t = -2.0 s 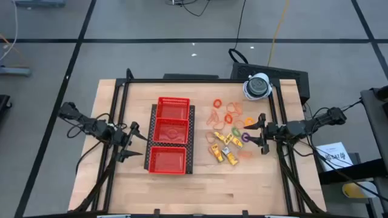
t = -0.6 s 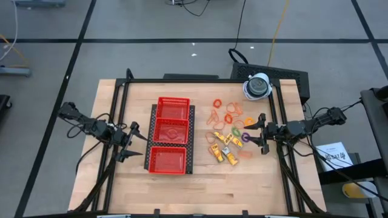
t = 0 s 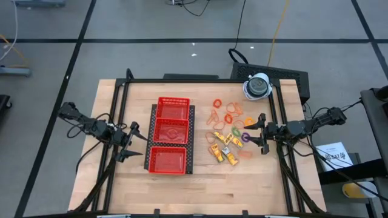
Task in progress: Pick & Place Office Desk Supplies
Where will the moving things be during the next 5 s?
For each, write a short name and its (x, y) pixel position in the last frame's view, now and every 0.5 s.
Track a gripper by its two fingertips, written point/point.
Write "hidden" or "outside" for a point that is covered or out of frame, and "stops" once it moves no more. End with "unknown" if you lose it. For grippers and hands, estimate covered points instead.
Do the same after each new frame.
yellow hair tie: (249, 121) (249, 121) (249, 121) (249, 121) (249, 121) hidden hidden hidden hidden hidden (237, 108)
robot's right gripper: (243, 139)/(243, 130) (243, 139)/(243, 131) (243, 139)/(243, 131) (244, 139)/(243, 131) (244, 135)/(243, 128) (245, 120)/(249, 115) (245, 125)/(250, 121) (248, 126)/(253, 121) (250, 124)/(251, 124) (244, 119)/(244, 119) (236, 108)/(236, 107)

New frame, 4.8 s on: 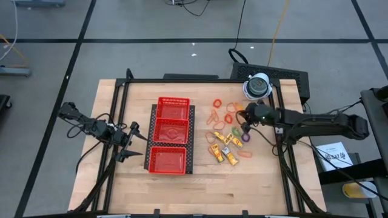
yellow hair tie: (239, 108) (233, 108) (230, 107) (226, 108) (219, 115) (210, 124) (210, 125) stops
robot's left gripper: (148, 142)/(143, 155) (147, 140)/(141, 154) (145, 137)/(138, 150) (140, 114)/(139, 124) (149, 106)/(152, 120) (188, 105)/(192, 120) (205, 112)/(208, 126) (207, 112)/(209, 126) (208, 117)/(208, 125) (208, 121)/(208, 125) (208, 123)/(208, 123)
robot's right gripper: (239, 113)/(240, 112) (231, 112)/(231, 111) (230, 110)/(230, 109) (227, 110)/(227, 109) (220, 119)/(219, 118) (212, 128)/(211, 128) (210, 132)/(210, 131) (210, 133)/(210, 132) (210, 133)/(210, 132) (209, 132)/(209, 131) (208, 130)/(207, 127)

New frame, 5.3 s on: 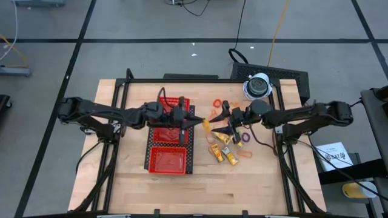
yellow hair tie: (206, 125) (190, 115) (175, 104) (175, 109) stops
red hair tie: (229, 119) (229, 119) (229, 119) (229, 119) (229, 119) (229, 119) hidden hidden hidden (222, 112) (218, 110)
robot's left gripper: (203, 119)/(203, 120) (180, 103)/(180, 104) (171, 101)/(171, 101) (168, 97)/(174, 104) (163, 100)/(168, 110) (157, 101)/(162, 110) (158, 102)/(164, 110) (158, 102)/(163, 110) (159, 102)/(163, 110) (159, 102)/(163, 110) (159, 99)/(163, 107)
robot's right gripper: (213, 129)/(210, 121) (221, 117)/(221, 109) (222, 117)/(223, 109) (221, 117)/(223, 109) (223, 119)/(224, 112) (229, 121)/(231, 114) (228, 126)/(230, 119) (228, 123)/(230, 119) (228, 121)/(229, 121) (226, 114)/(226, 114) (218, 111)/(218, 110)

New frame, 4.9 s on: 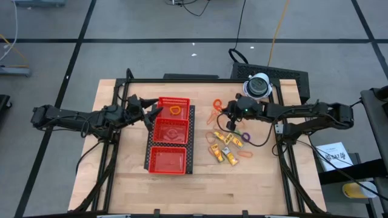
red hair tie: (219, 109) (213, 114) (208, 119) (205, 122) (205, 122) (204, 121) (195, 117) (187, 112) (181, 109) (176, 105) (177, 109)
robot's left gripper: (159, 100)/(163, 108) (169, 102)/(173, 111) (195, 112)/(197, 124) (205, 116)/(206, 128) (205, 120)/(206, 122) (205, 120)/(206, 122) (199, 116)/(199, 118) (184, 111)/(184, 114) (173, 104)/(174, 106) (172, 102)/(173, 104) (170, 99)/(175, 107)
robot's right gripper: (220, 111)/(221, 111) (212, 116)/(212, 115) (211, 123)/(211, 123) (211, 123)/(211, 123) (211, 123)/(211, 123) (212, 126)/(211, 122) (222, 116)/(223, 108) (228, 115)/(230, 108) stops

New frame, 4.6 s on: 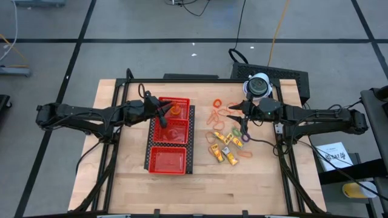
red hair tie: (175, 105) (177, 110) (178, 113) stops
red hair tie: (217, 104) (217, 104) (217, 104) (217, 104) (217, 104) (217, 104) (217, 103) (221, 96) (231, 94) (229, 101) (223, 119)
robot's left gripper: (171, 102)/(174, 105) (170, 98)/(175, 107) (159, 99)/(163, 108) stops
robot's right gripper: (228, 115)/(230, 108) (227, 115)/(228, 108) (219, 115)/(221, 109) (219, 108)/(221, 103) (217, 109)/(219, 105) (218, 111)/(219, 108) (217, 108)/(218, 107) (219, 99)/(220, 98) (232, 98)/(233, 97) (226, 104)/(227, 103) (222, 122)/(222, 121)

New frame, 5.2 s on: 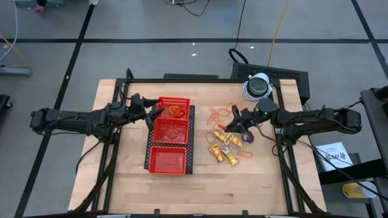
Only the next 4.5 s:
red hair tie: (222, 127) (223, 128) (222, 128) (219, 128) (216, 128) (214, 129) (213, 129) (213, 128) (206, 120) (189, 110)
robot's left gripper: (161, 101)/(165, 108) (173, 108)/(175, 116) (198, 116)/(199, 127) (213, 123)/(213, 134) (215, 122)/(214, 133) (214, 125)/(214, 131) (214, 126)/(214, 129) (214, 126)/(214, 128) (210, 124)/(210, 125) (186, 105)/(186, 107)
robot's right gripper: (225, 131)/(225, 130) (229, 136)/(228, 135) (226, 134)/(225, 133) (219, 132)/(219, 131) (215, 134)/(215, 132) (215, 134)/(215, 132) (215, 134)/(215, 132) (216, 132)/(214, 129) (223, 131)/(221, 123) (226, 130)/(224, 123)

